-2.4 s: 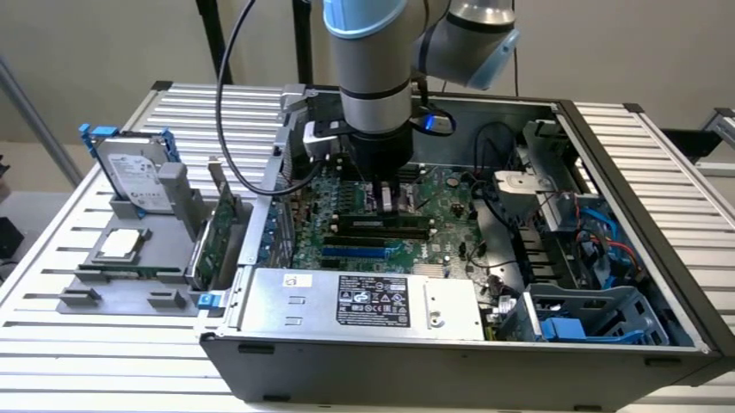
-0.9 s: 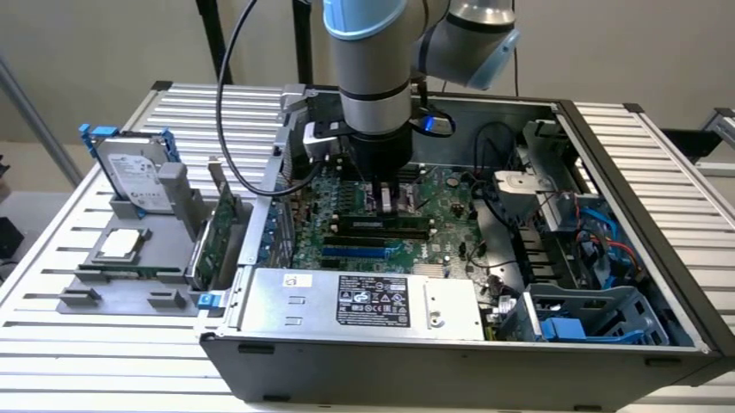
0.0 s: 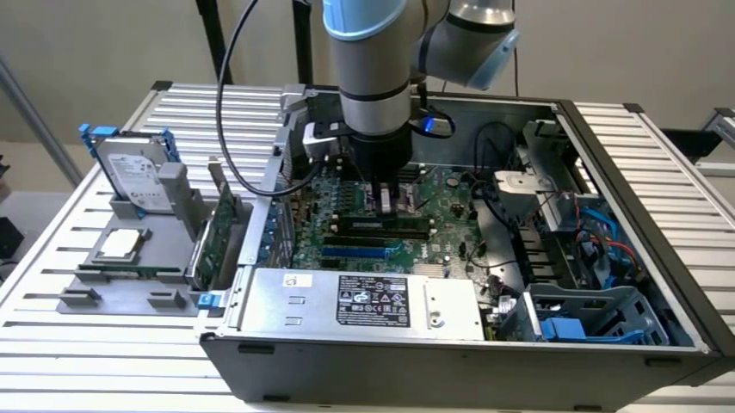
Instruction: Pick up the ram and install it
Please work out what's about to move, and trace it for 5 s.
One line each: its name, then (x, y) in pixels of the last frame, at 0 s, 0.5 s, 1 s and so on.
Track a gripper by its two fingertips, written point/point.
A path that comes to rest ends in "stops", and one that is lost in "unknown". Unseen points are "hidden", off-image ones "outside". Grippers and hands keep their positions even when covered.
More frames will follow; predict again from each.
gripper: (389, 228)/(389, 228) (388, 229)/(388, 229) (388, 229)/(388, 229) (388, 228)/(388, 228) (388, 230)/(388, 230) (386, 205)/(389, 246) (387, 203)/(389, 244) (387, 198)/(390, 239) (389, 204)/(391, 234) (390, 222)/(390, 222) (387, 220)/(387, 220)

